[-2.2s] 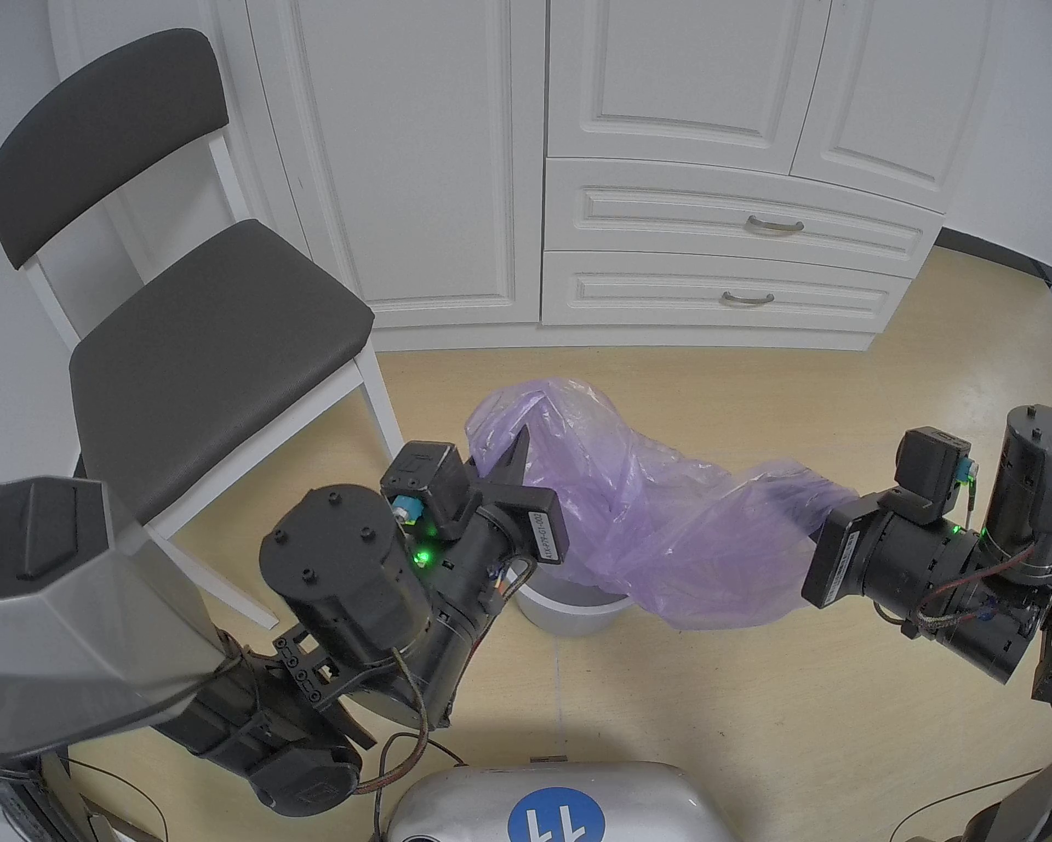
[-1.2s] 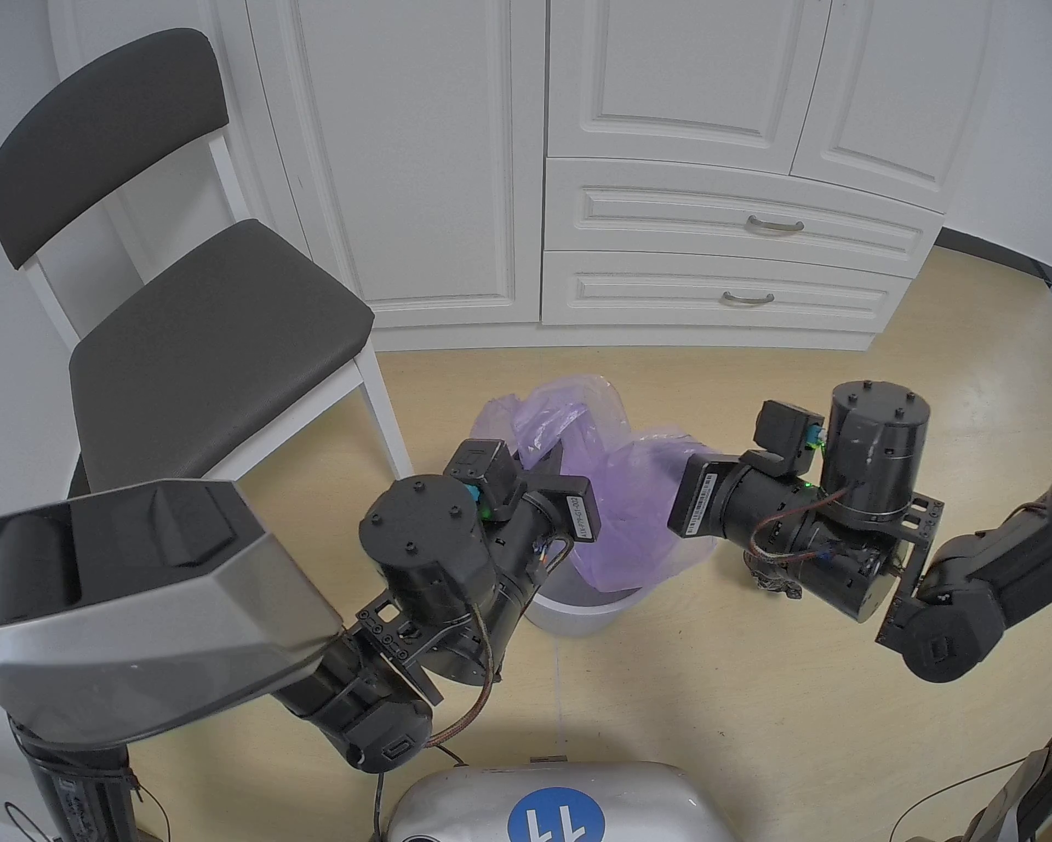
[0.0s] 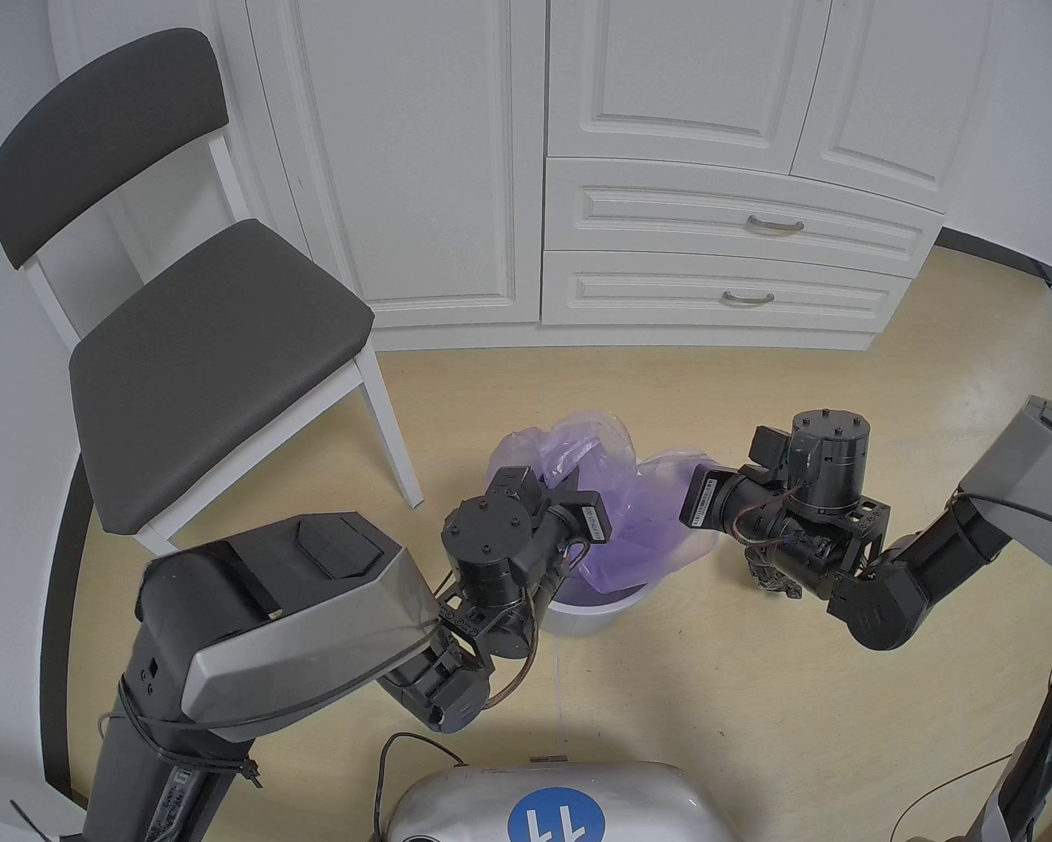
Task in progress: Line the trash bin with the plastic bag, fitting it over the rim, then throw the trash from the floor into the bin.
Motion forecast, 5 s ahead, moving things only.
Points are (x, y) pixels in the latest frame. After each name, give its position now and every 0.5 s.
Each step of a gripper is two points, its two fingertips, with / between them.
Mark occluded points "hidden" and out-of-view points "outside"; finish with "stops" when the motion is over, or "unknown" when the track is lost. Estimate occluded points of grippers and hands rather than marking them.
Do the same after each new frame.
purple plastic bag: (598, 503) (608, 521) (592, 525) (584, 526) (577, 528) (574, 530) (578, 532) (581, 529) (583, 527) (589, 531) (591, 542)
robot's left gripper: (570, 459)/(575, 459) (581, 471)/(585, 470) (551, 475)/(555, 474) (526, 477)/(531, 477) (515, 477)/(519, 476) (514, 479)/(518, 478) (514, 486)/(518, 485) (505, 476)/(509, 475) (485, 474)/(489, 473) (455, 503)/(459, 503) (437, 533)/(441, 534)
robot's right gripper: (683, 467)/(687, 468) (677, 478)/(681, 478) (651, 490)/(655, 490) (617, 500)/(620, 501) (615, 513)/(619, 514) (634, 515)/(637, 516) (642, 516)/(645, 518) (665, 496)/(669, 498) (700, 486)/(703, 487) (729, 501)/(733, 501) (749, 533)/(752, 532)

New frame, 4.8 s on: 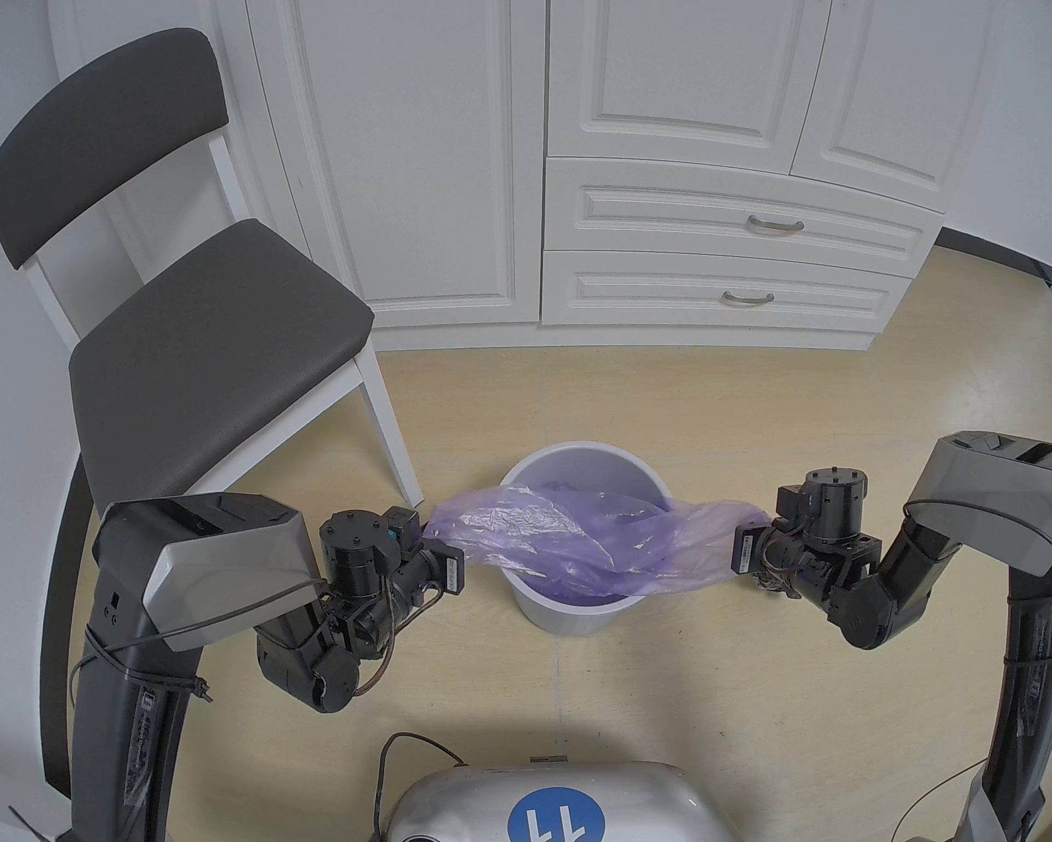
purple plastic bag: (592, 539) (589, 545) (587, 553) (589, 566) (586, 567) stops
robot's left gripper: (445, 523)/(449, 524) (427, 534)/(431, 536) (420, 549)/(424, 551) (422, 569)/(425, 571) (433, 561)/(437, 563) (433, 536)/(437, 537) stops
robot's right gripper: (742, 524)/(745, 523) (759, 535)/(763, 535) (769, 560)/(772, 559) (770, 579)/(773, 577) (745, 588)/(748, 587) (733, 566)/(737, 565) (734, 566)/(737, 565) (734, 569)/(737, 568) (733, 569)/(738, 568) (708, 591)/(767, 569) (726, 588)/(771, 555)

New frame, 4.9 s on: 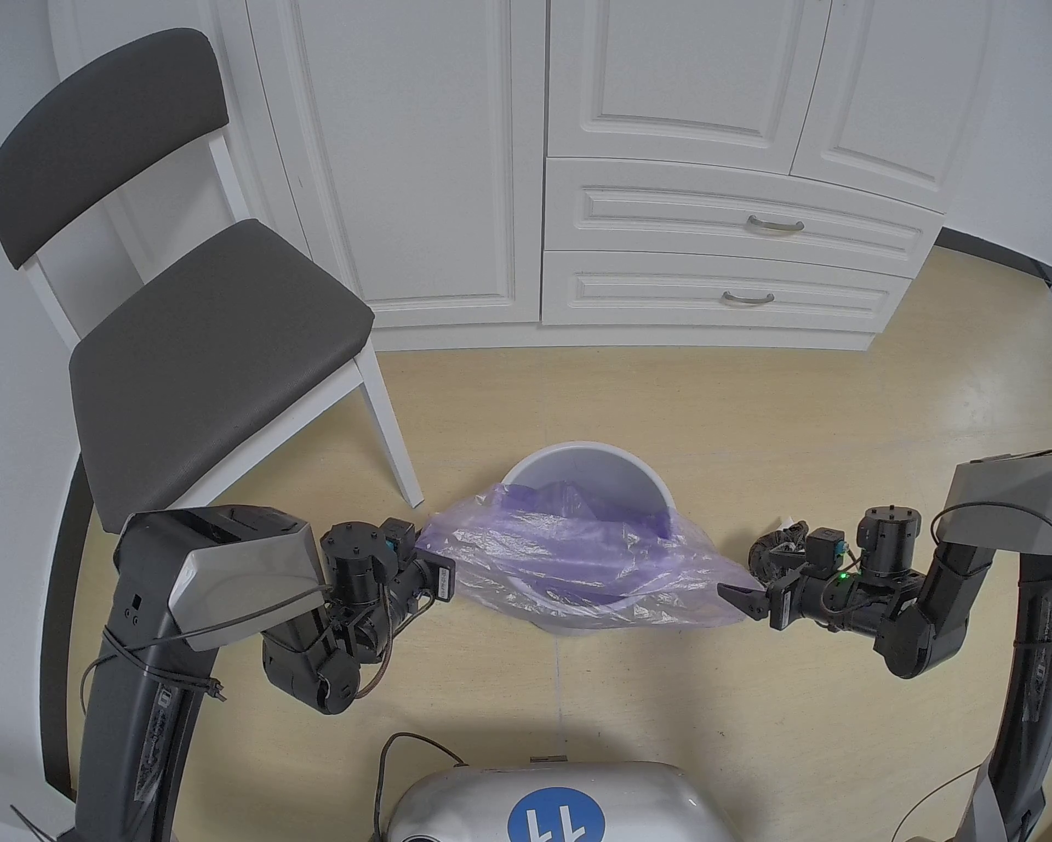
purple plastic bag: (582, 562) (576, 559) (570, 556) (569, 554) (567, 551) (568, 552) (569, 556) (566, 556) (565, 552) (567, 546) (569, 539)
robot's left gripper: (434, 533)/(438, 534) (434, 530)/(438, 531) (432, 515)/(436, 516) (431, 511)/(435, 512) (431, 510)/(435, 511) (435, 514)/(439, 515) (401, 517)/(474, 537) (411, 526)/(485, 551) (422, 533)/(495, 564) (424, 527)/(498, 559) (428, 523)/(503, 555)
robot's right gripper: (722, 589)/(771, 558) (740, 580)/(780, 547) (671, 570)/(735, 531) (632, 645)/(696, 583) (621, 611)/(690, 563) (614, 591)/(685, 548) (646, 554)/(655, 549) (654, 533)/(658, 531) (650, 532)/(653, 531) (648, 517)/(652, 517) (646, 495)/(650, 495)

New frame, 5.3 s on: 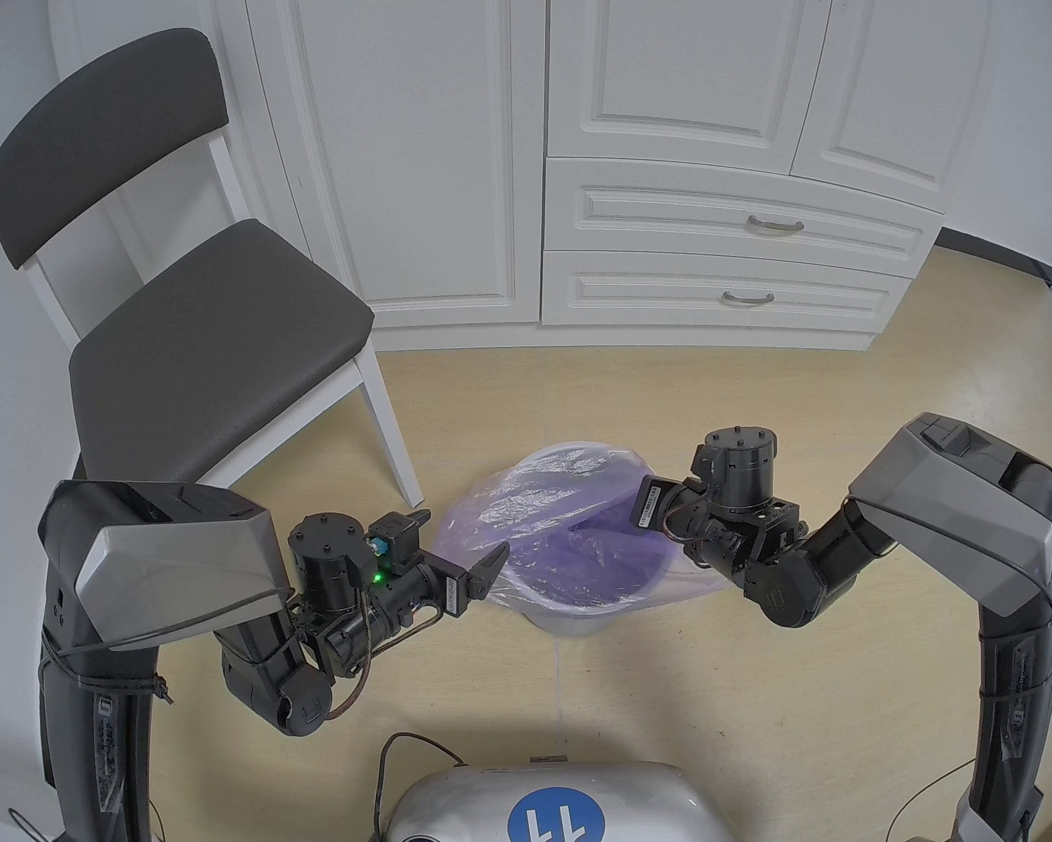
purple plastic bag: (570, 535) (577, 528) (579, 515) stops
robot's left gripper: (429, 519)/(504, 550) (429, 515)/(505, 545) (427, 505)/(503, 534) (423, 497)/(500, 523) (421, 495)/(498, 519) (432, 499)/(512, 522) (437, 492)/(518, 509) (442, 496)/(524, 515) (450, 498)/(530, 521) (433, 454)/(508, 474) (420, 431)/(493, 446)
robot's right gripper: (645, 484)/(649, 485) (643, 455)/(647, 456) (639, 416)/(643, 417) (621, 387)/(624, 388) (580, 388)/(619, 403) (568, 411)/(631, 431) (591, 427)/(662, 431) (641, 432)/(714, 426) (673, 438)/(744, 434) (658, 469)/(726, 465) (669, 443)/(730, 453)

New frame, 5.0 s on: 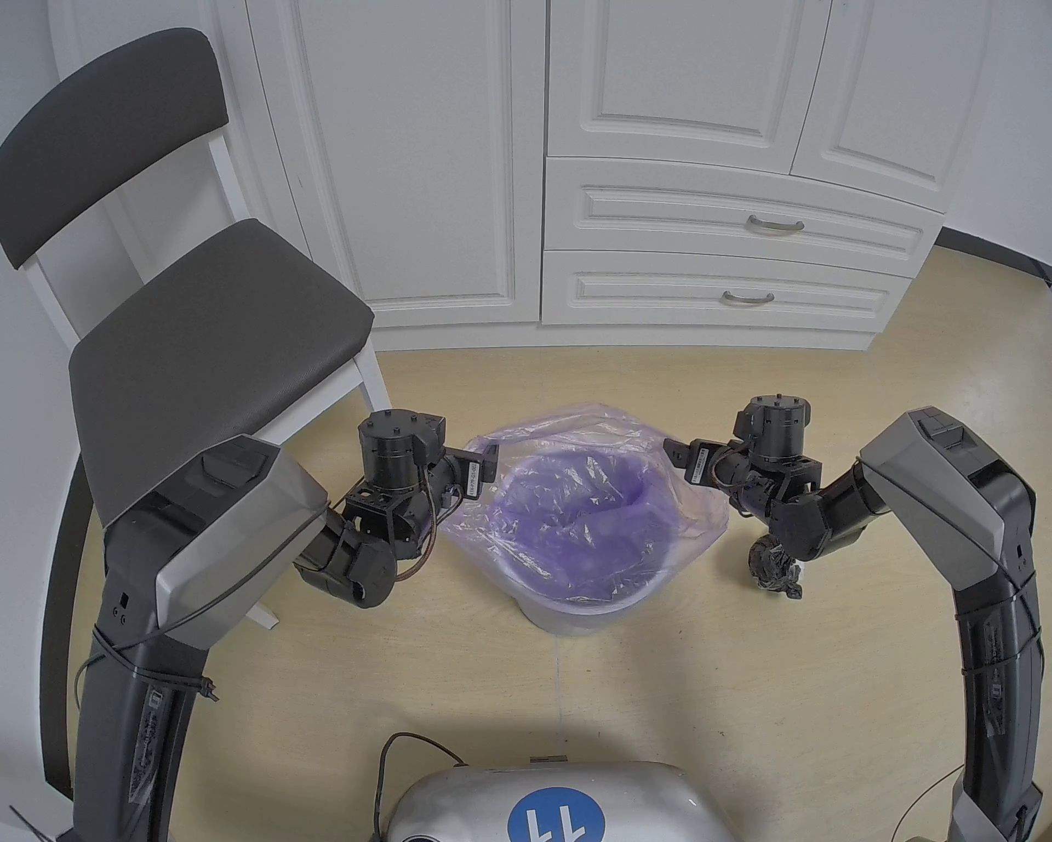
robot's left gripper: (420, 431)/(493, 446) (416, 424)/(486, 432) (411, 428)/(480, 434) (419, 426)/(491, 437) (409, 414)/(479, 423) (402, 416)/(472, 424) (407, 418)/(477, 427) (407, 420)/(478, 428) (414, 410)/(487, 427) (421, 401)/(492, 422) (416, 392)/(485, 410)
robot's right gripper: (669, 443)/(730, 453) (676, 440)/(730, 460) (680, 437)/(736, 458) (678, 443)/(736, 461) (687, 446)/(744, 464) (691, 442)/(749, 460) (688, 447)/(745, 464) (692, 453)/(750, 468) (689, 476)/(750, 480) (686, 483)/(748, 486) (678, 475)/(737, 483)

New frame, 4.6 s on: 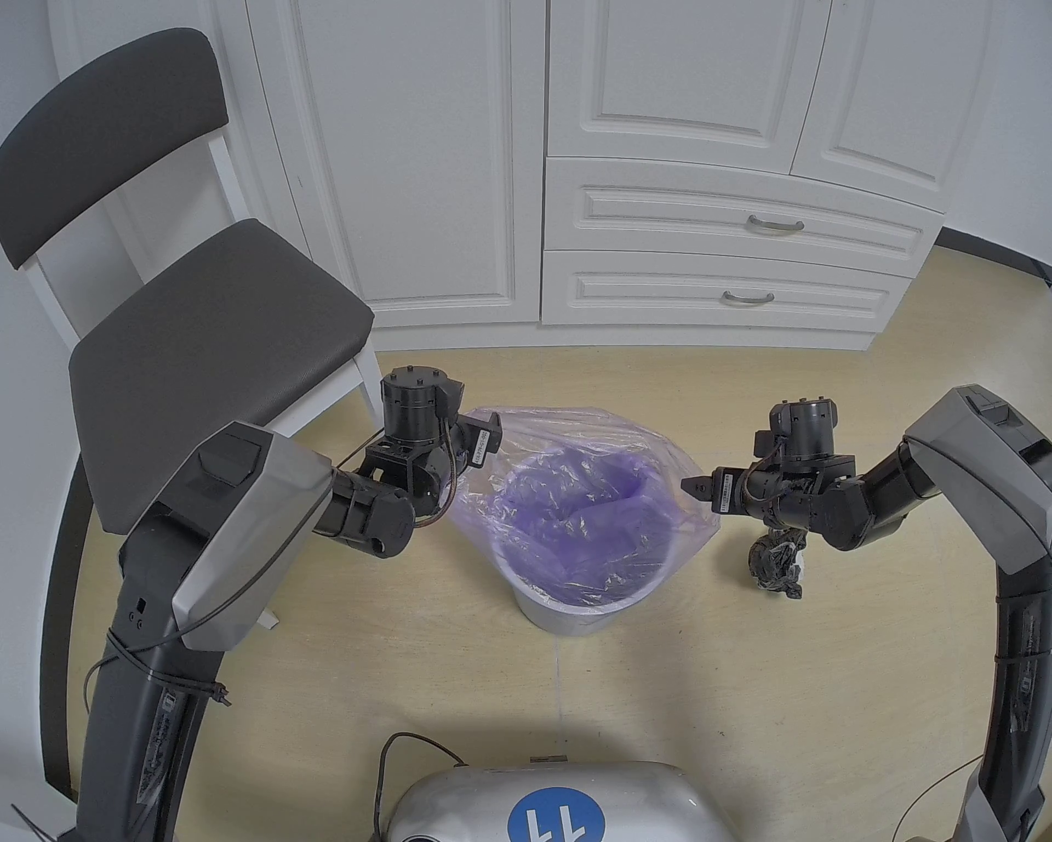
purple plastic bag: (580, 505) (576, 506) (572, 511) (569, 522) (574, 531) (574, 528) (577, 530) (579, 530) stops
robot's left gripper: (421, 400)/(493, 420) (412, 400)/(480, 417) (397, 428)/(463, 434) (389, 449)/(454, 454) (375, 468)/(445, 475) (367, 445)/(441, 451) (385, 435)/(465, 445) (429, 427)/(511, 440) (455, 435)/(534, 450) (430, 436)/(513, 448) (416, 426)/(503, 436)
robot's right gripper: (686, 485)/(747, 488) (677, 465)/(735, 478) (667, 450)/(718, 474) (682, 475)/(736, 492) (688, 518)/(747, 520) (671, 575)/(731, 564) (668, 592)/(728, 577) (710, 581)/(768, 556) (707, 560)/(765, 535) (710, 540)/(770, 516) (732, 505)/(796, 486)

